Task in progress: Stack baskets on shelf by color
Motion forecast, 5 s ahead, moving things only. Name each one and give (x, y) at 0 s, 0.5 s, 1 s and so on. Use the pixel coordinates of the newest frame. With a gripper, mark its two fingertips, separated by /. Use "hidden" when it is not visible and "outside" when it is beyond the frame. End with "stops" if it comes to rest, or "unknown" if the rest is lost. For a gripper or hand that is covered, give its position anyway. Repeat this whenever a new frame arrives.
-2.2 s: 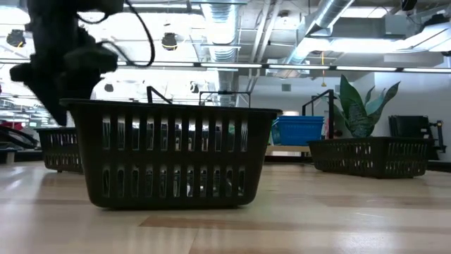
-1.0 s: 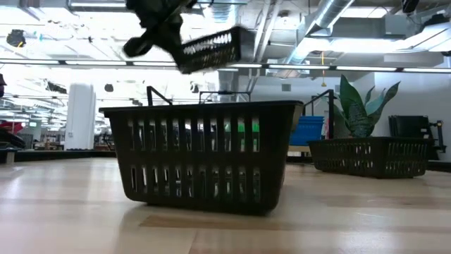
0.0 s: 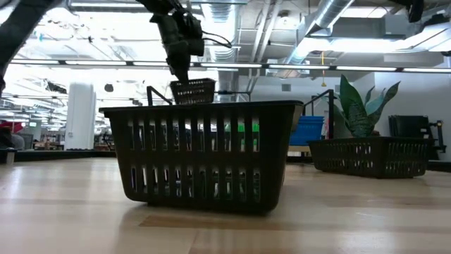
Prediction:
black plastic basket: (193, 92) (191, 108) (188, 123) (187, 132) stops
black plastic basket: (203, 156) (203, 156) (203, 156) (203, 156) (203, 156) (203, 156) (203, 156) (203, 156) (203, 156) (244, 159) (273, 68)
robot's left gripper: (188, 88)/(188, 88) (184, 109)/(184, 109) (189, 125)/(189, 125) (199, 123)/(198, 122) (218, 86)/(219, 84) (231, 52)/(233, 42) (232, 17)/outside (259, 61)/(256, 46) (234, 144)/(229, 143) (235, 141)/(235, 141) (250, 72)/(250, 72)
robot's right gripper: outside outside outside outside outside/(373, 5) (376, 5)/(376, 24) (381, 11)/(380, 30) (389, 15)/(386, 35) stops

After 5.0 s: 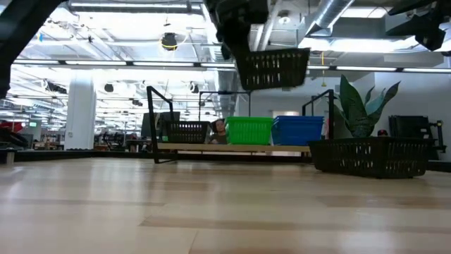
black plastic basket: (273, 68) (236, 67) (212, 82) (199, 93) (193, 103) (187, 113) (188, 119) (186, 130) stops
robot's left gripper: (250, 72)/(250, 72) (219, 61)/(219, 61) (198, 72)/(198, 72) (184, 89)/(184, 89) (189, 99)/(189, 99) (188, 106)/(188, 106) (190, 106)/(189, 105) (214, 71)/(214, 66) (260, 46)/(264, 40) (286, 71)/(297, 65) (286, 89)/(298, 82)
robot's right gripper: (390, 13)/(387, 35) (385, 18)/(384, 37) (381, 18)/(382, 37) (380, 20)/(382, 38) (380, 20)/(382, 38) (380, 21)/(382, 38) (380, 21)/(382, 38) (381, 24)/(383, 41) (389, 39)/(394, 55) (391, 43)/(396, 58) (395, 47)/(401, 63)

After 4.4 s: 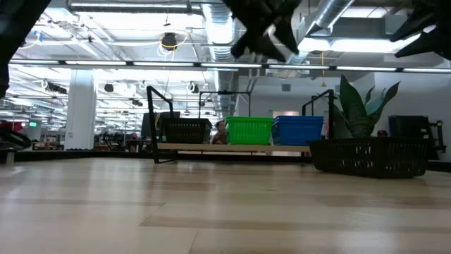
black plastic basket: (371, 157) (371, 157) (371, 157) (371, 157) (371, 157) (371, 157) (365, 146) (366, 125) (331, 107) (267, 93) (203, 79)
robot's left gripper: (286, 60)/(297, 54) (287, 86)/(300, 79) (302, 97)/(315, 90) (295, 104)/(309, 98) (304, 118)/(322, 110) (311, 133)/(330, 125) (308, 161)/(324, 156) (325, 158)/(325, 158) (315, 81)/(315, 81) (218, 49)/(218, 49) (188, 77)/(188, 77)
robot's right gripper: (390, 41)/(395, 57) (395, 47)/(400, 62) stops

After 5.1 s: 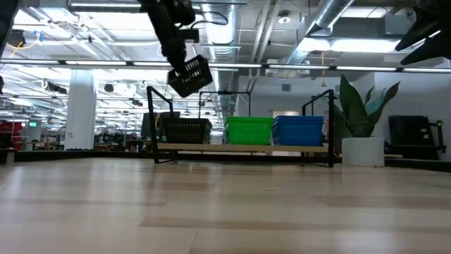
black plastic basket: (190, 76) (181, 93) (184, 115) (185, 120) (185, 122) (185, 126) stops
robot's left gripper: (187, 80)/(187, 80) (187, 96)/(187, 96) (192, 94)/(190, 95) (200, 90)/(199, 91) (201, 105)/(201, 105) (202, 112)/(202, 112) (249, 50)/(251, 48) (267, 29)/(273, 15) (240, 1)/outside outside outside
robot's right gripper: (395, 49)/(401, 64) (392, 52)/(400, 65) (392, 53)/(400, 65) (392, 53)/(400, 65) (392, 53)/(400, 65) (392, 53)/(400, 65) (399, 53)/(406, 68) (433, 63)/(435, 84) outside outside outside

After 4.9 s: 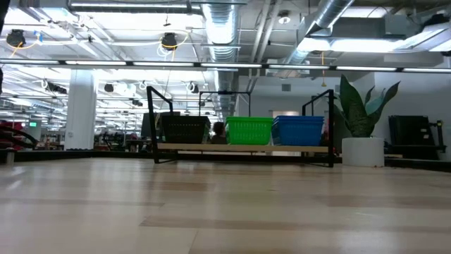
green plastic basket: hidden hidden (420, 159) (420, 159) (386, 159) (319, 155) (305, 155) stops
robot's left gripper: outside outside outside outside outside (235, 26)/(248, 13) (231, 103)/(250, 92) (235, 134)/(255, 125) (235, 134)/(255, 126) (235, 133)/(255, 126) (245, 148)/(267, 139)
robot's right gripper: outside (329, 97)/(332, 102) outside outside outside (396, 95)/(392, 100) outside/(447, 44) outside/(447, 54) outside/(448, 54) outside/(448, 54) outside

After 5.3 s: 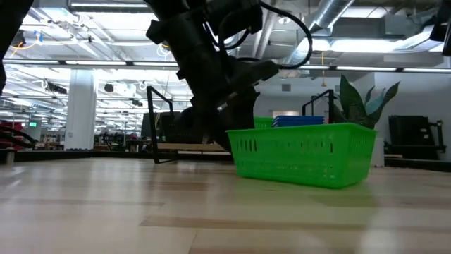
green plastic basket: (302, 155) (304, 130) (306, 76) (294, 28) (269, 32) (248, 66) (245, 88) (246, 87) (245, 106) (247, 108) (248, 113)
robot's left gripper: (239, 157)/(252, 153) (247, 151)/(247, 151) (263, 88)/(263, 88) (262, 48)/(262, 48) (259, 28)/(259, 28) (236, 66)/(236, 66) (234, 88)/(234, 88) (238, 86)/(238, 86) (240, 102)/(240, 102) stops
robot's right gripper: outside outside outside outside outside (386, 77)/(385, 79) (345, 78)/(345, 80) (333, 65)/(334, 67) (332, 70)/(333, 73) (333, 72)/(334, 74) (336, 74)/(337, 77)

